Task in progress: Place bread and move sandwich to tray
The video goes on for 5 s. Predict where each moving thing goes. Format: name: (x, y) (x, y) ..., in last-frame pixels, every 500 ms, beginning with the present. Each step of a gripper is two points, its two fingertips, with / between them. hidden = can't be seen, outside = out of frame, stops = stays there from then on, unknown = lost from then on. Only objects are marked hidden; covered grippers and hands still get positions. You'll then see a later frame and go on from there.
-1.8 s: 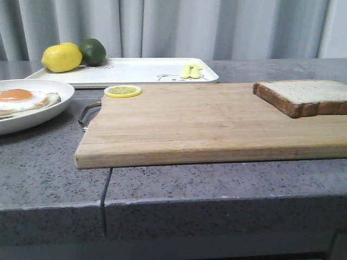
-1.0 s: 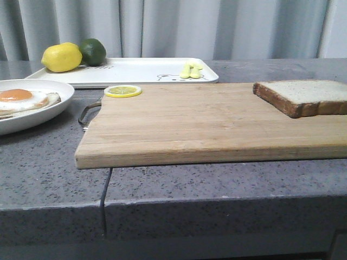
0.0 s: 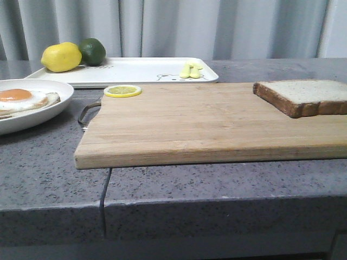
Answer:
plain white bread slice: (308, 97) (308, 97) (308, 97) (308, 97) (306, 97) (292, 79) (212, 40) (72, 23) (11, 62) (10, 79) (10, 82)
robot's right gripper: outside outside outside outside (335, 87)/outside (339, 91)/(346, 96) (262, 8)/(266, 16) (109, 3)/(115, 12) (45, 57)/(52, 65) (42, 56)/(61, 77) (62, 9)/(65, 10)

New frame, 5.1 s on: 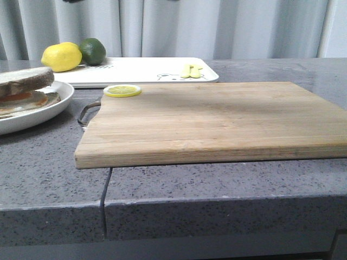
plain white bread slice: (10, 82) (10, 82) (10, 82) (9, 82) (17, 79) (63, 63) (109, 47) (127, 53) (125, 56) stops
round white plate: (8, 106) (8, 106) (8, 106) (7, 106) (14, 102) (61, 82) (108, 62) (127, 63) (125, 67) stops
bread slice with fried egg: (12, 103) (12, 103) (12, 103) (12, 104) (19, 100) (65, 81) (111, 62) (129, 64) (127, 66) stops
robot's left gripper: outside outside outside outside outside outside (74, 38)/(74, 37) (87, 64)/(88, 63) (75, 67)/(82, 61) (68, 3)/(68, 3) outside

